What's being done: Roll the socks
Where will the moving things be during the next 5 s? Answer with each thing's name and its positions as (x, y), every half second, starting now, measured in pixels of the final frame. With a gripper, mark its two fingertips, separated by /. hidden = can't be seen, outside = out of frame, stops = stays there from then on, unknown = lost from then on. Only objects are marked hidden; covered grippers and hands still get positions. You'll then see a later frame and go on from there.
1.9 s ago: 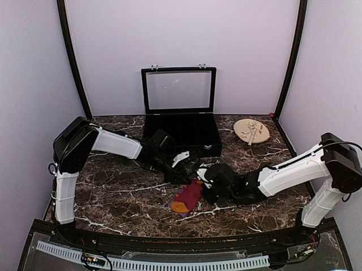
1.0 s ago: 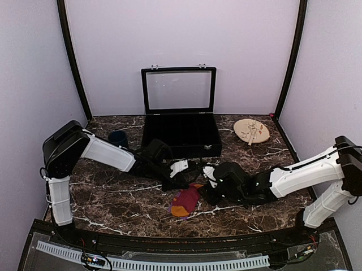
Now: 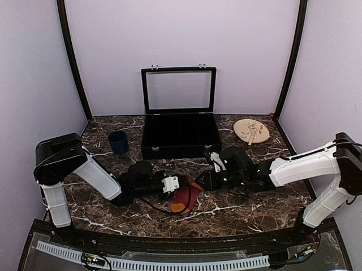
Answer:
robot's left gripper: (185, 182)/(185, 183) (185, 182)/(186, 183) (186, 182)/(186, 183) (186, 183)/(186, 184) (185, 183)/(186, 184) (185, 184)/(185, 185) (180, 180)/(184, 191) (186, 180)/(188, 193) (186, 172)/(188, 182) (181, 184)/(182, 191) (182, 185)/(182, 192)
robot's right gripper: (196, 180)/(204, 178) (193, 181)/(200, 181) (194, 184)/(200, 185) (193, 187)/(199, 188) (193, 187)/(196, 188) (193, 188)/(193, 188) (193, 187)/(193, 187) (194, 187)/(195, 187) (189, 189)/(189, 189) stops

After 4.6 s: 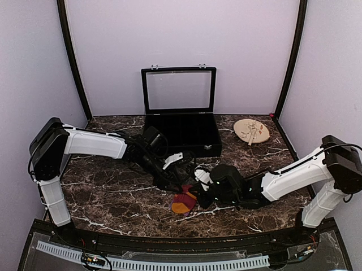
red, orange and purple socks: (184, 200) (183, 200) (183, 200) (183, 200) (184, 195) (185, 193) (185, 192) (185, 191) stops
robot's left gripper: (181, 184)/(181, 191) (182, 186)/(182, 192) (184, 190)/(184, 192) (181, 191)/(181, 192) (182, 186)/(182, 187) (183, 184)/(184, 185) (184, 183)/(184, 184) (185, 181)/(185, 183) (185, 180)/(185, 182) (184, 178)/(184, 179) (184, 177)/(184, 178)
robot's right gripper: (189, 190)/(190, 189) (189, 191)/(189, 190) (190, 191)/(190, 190) (188, 193)/(194, 188) (193, 189)/(202, 183) (197, 177)/(205, 176) (191, 179)/(199, 179) (187, 180)/(195, 180) (186, 181)/(193, 182) (186, 181)/(190, 182) (187, 181)/(189, 182)

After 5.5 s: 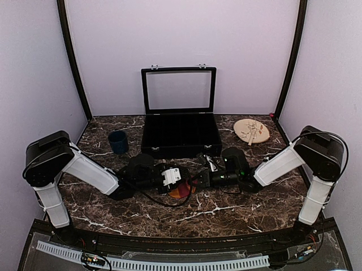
robot's left gripper: (182, 170)/(185, 181) (179, 172)/(181, 178) (184, 172)/(185, 175) (179, 168)/(182, 175) (180, 165)/(183, 173) (176, 162)/(179, 168) (180, 168)/(182, 172) (180, 175)/(182, 177) (182, 175)/(184, 177) (183, 177)/(184, 177) (185, 177)/(185, 177)

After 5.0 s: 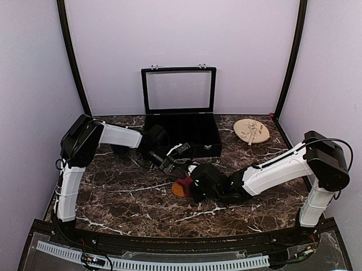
robot's left gripper: (185, 177)/(185, 177) (187, 174)/(187, 174) (188, 177)/(188, 177) (189, 178)/(189, 178) (190, 181)/(190, 181) (188, 185)/(188, 186) (188, 185)/(188, 185) (188, 184)/(188, 184) (187, 182)/(187, 183) (182, 169)/(184, 174) (173, 178)/(176, 181)
robot's right gripper: (191, 185)/(192, 185) (191, 184)/(192, 184) (193, 186)/(198, 184) (192, 187)/(201, 185) (193, 185)/(202, 184) (196, 184)/(205, 184) (193, 186)/(202, 188) (191, 187)/(199, 189) (191, 190)/(192, 190) (192, 187)/(193, 187) (196, 183)/(197, 183)

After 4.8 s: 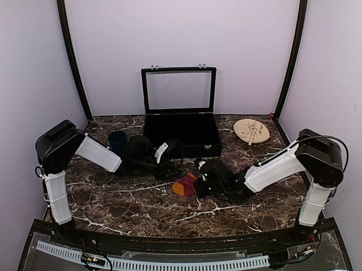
red, orange and purple socks: (185, 185) (185, 184) (186, 186) (186, 188) hidden (188, 191) (187, 192) (185, 193) (185, 194) stops
robot's left gripper: (177, 169)/(181, 173) (174, 182)/(177, 185) (181, 189)/(183, 192) (181, 191)/(183, 192) (182, 191)/(184, 192) (182, 194)/(184, 195) (180, 193)/(183, 194) (169, 185)/(174, 185) (175, 174)/(179, 175) (181, 183)/(185, 183) (182, 187)/(185, 187)
robot's right gripper: (195, 184)/(196, 184) (195, 181)/(196, 181) (194, 181)/(195, 180) (193, 184)/(194, 183) (193, 188)/(194, 188) (187, 196)/(187, 195) (186, 200)/(187, 198) (185, 202)/(186, 200) (184, 203)/(186, 201) (181, 206)/(184, 203) (180, 207)/(184, 203)

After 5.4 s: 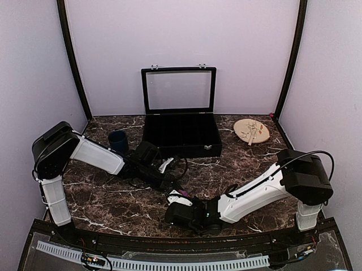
red, orange and purple socks: (182, 197) (182, 197) (182, 197) (182, 197) (180, 198) hidden hidden (177, 212) (178, 213) (181, 212) (182, 212)
robot's left gripper: (179, 191)/(182, 191) (178, 188)/(184, 188) (182, 189)/(187, 189) (183, 193)/(185, 193) (180, 197)/(181, 197) (176, 199)/(176, 200) (176, 200)/(176, 201) (173, 201)/(174, 202) (175, 205)/(176, 205) (176, 205)/(176, 205) (177, 207)/(178, 208)
robot's right gripper: (181, 208)/(185, 203) (181, 208)/(185, 204) (180, 208)/(185, 204) (180, 209)/(184, 205) (179, 210)/(184, 206) (179, 211)/(187, 203) (179, 212)/(190, 203) (181, 218)/(192, 208) (182, 220)/(194, 210) (190, 214)/(203, 204) (187, 204)/(199, 198)

